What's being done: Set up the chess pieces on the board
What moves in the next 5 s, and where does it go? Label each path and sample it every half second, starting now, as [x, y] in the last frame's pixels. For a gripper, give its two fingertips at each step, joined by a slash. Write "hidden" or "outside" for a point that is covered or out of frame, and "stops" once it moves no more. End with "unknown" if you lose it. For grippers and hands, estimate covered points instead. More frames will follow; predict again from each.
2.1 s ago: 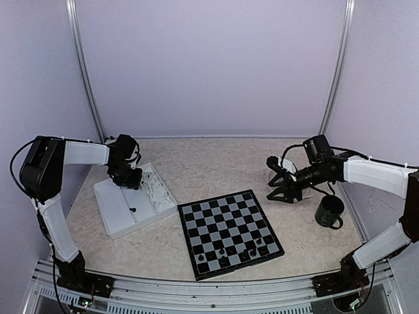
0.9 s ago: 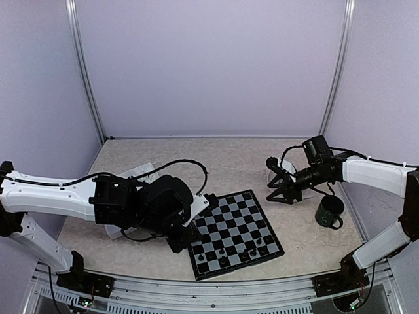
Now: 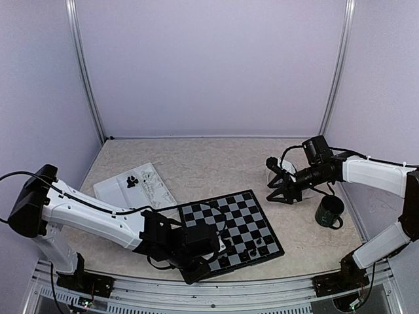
black chess knight: [132, 184] [132, 184] hidden hidden hidden [132, 184] hidden hidden hidden [200, 141] [202, 143]
robot's left gripper: [203, 270]/[205, 273] [202, 264]/[204, 267] [200, 263]/[204, 269] [161, 195]/[171, 199] [115, 187]/[123, 186] [126, 184]/[134, 183] [128, 184]/[135, 184] [131, 186]/[138, 187] [171, 165]/[177, 164] [198, 145]/[201, 141] [203, 147]/[204, 142]
robot's right gripper: [268, 198]/[270, 186] [268, 198]/[270, 186] [268, 198]/[270, 186] [268, 199]/[270, 187] [268, 199]/[270, 187] [268, 201]/[269, 188] [266, 203]/[267, 190] [265, 205]/[266, 192] [247, 183]/[247, 169] [217, 165]/[216, 150] [206, 155]/[207, 141]

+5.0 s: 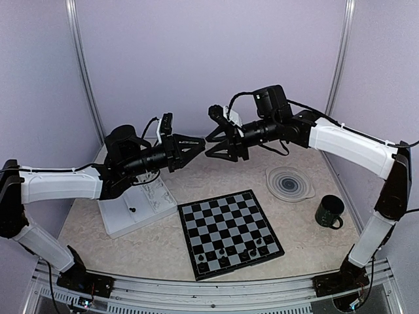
black chess knight: [202, 143] [205, 146] [206, 148] [203, 152] [202, 159] [210, 168] [213, 172] [215, 174] [204, 189] [212, 177] [217, 175]
robot's left gripper: [203, 147]/[204, 142] [205, 149]/[206, 144] [207, 152]/[208, 146] [196, 155]/[201, 149] [199, 165]/[206, 161] [206, 170]/[212, 167] [210, 173]/[213, 171] [214, 176]/[215, 175] [200, 188]/[201, 188] [207, 173]/[207, 173] [214, 174]/[214, 174]
robot's right gripper: [206, 155]/[207, 141] [202, 156]/[202, 148] [202, 154]/[202, 149] [206, 169]/[206, 164] [209, 169]/[209, 165] [208, 176]/[208, 171] [212, 180]/[212, 175] [214, 183]/[214, 176] [234, 169]/[234, 155] [237, 171]/[231, 172] [231, 177]/[223, 180]

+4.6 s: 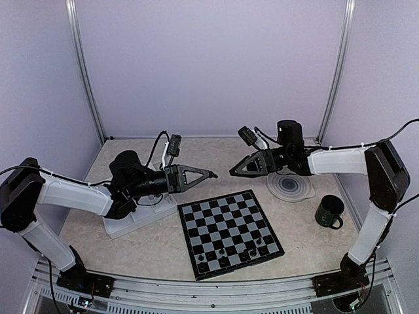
black chess knight: [213, 175] [218, 176] [221, 177] [217, 170] [211, 164] hidden hidden hidden [223, 234] [223, 234] hidden
robot's left gripper: [208, 174]/[208, 174] [214, 175]/[214, 175] [218, 177]/[218, 177] [216, 178]/[218, 178] [168, 131]/[190, 135] [124, 131]/[147, 132] [130, 138]/[154, 144] [134, 142]/[157, 149] [164, 161]/[179, 169] [213, 218]/[223, 222] [227, 226]/[234, 229]
robot's right gripper: [237, 172]/[231, 174] [230, 177]/[223, 181] [226, 179]/[221, 181] [224, 180]/[224, 180] [217, 163]/[217, 163] [209, 206]/[209, 205] [223, 226]/[223, 225] [227, 234]/[224, 227] [238, 199]/[237, 187] [266, 177]/[270, 167] [266, 175]/[270, 164]

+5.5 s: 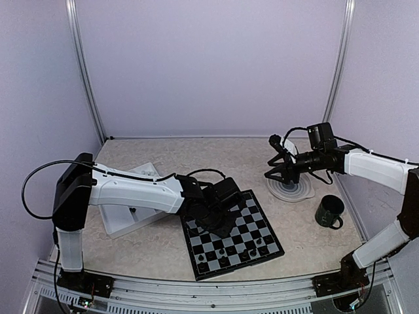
robot's left gripper: [220, 228]/[229, 232] [223, 231]/[224, 231] [224, 245]/[225, 246] [215, 257]/[216, 258] [215, 260]/[216, 260] [211, 259]/[218, 263] [185, 209]/[196, 213] [117, 178]/[125, 176] [122, 175]/[131, 173] [127, 179]/[135, 176] [129, 184]/[135, 182]
robot's right gripper: [266, 175]/[269, 164] [266, 176]/[269, 165] [266, 178]/[269, 167] [265, 179]/[269, 168] [266, 179]/[269, 168] [265, 180]/[268, 169] [265, 180]/[268, 169] [265, 180]/[268, 169] [266, 182]/[269, 171] [265, 183]/[268, 173] [265, 186]/[267, 175]

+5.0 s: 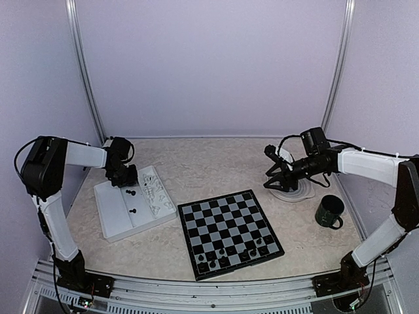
black chess pawn: hidden hidden [163, 175] [183, 190] [193, 190] [196, 193] [196, 194] [198, 195] [210, 191] [246, 218] [250, 237]
black chess pawn: hidden hidden [160, 176] [179, 191] [189, 192] [193, 195] [193, 196] [196, 197] [195, 202] [193, 200] [191, 201]
robot's left gripper: [129, 184]/[135, 182] [132, 185]/[135, 184] [154, 175]/[158, 176] [178, 193]/[180, 195] [188, 194]/[191, 195] [193, 198]/[195, 199] [192, 198]/[195, 198] [193, 200]/[197, 201] [193, 205]/[196, 207] [191, 203]/[194, 205] [189, 204]/[192, 205]
robot's right gripper: [265, 186]/[267, 175] [264, 185]/[266, 174] [257, 175]/[259, 164] [223, 183]/[222, 174] [198, 191]/[196, 185] [196, 192]/[195, 188] [196, 195]/[196, 193] [199, 195]/[199, 194] [213, 190]/[213, 188] [251, 219]/[250, 218] [250, 236]/[250, 235]

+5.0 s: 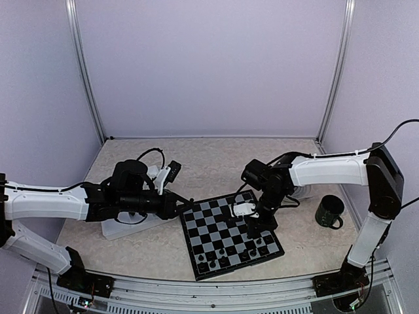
black chess pawn: [191, 201] [191, 201] [191, 201] [191, 201] [194, 204] [204, 211] [205, 206] [206, 205] [206, 205] [210, 204] [240, 202]
robot's left gripper: [189, 204]/[192, 205] [189, 204]/[192, 206] [189, 204]/[192, 206] [189, 205]/[192, 206] [190, 206]/[193, 208] [202, 213]/[204, 217] [203, 207]/[206, 211] [204, 207]/[207, 212] [205, 206]/[208, 211] [196, 198]/[207, 211] [156, 166]/[174, 175]
robot's right gripper: [250, 236]/[250, 235] [250, 241]/[250, 240] [250, 244]/[249, 243] [251, 246]/[250, 242] [243, 233]/[241, 227] [231, 178]/[230, 174] [216, 198]/[214, 195] [210, 202]/[207, 200] [208, 205]/[206, 203] [208, 202]/[208, 201] [248, 203]/[248, 201]

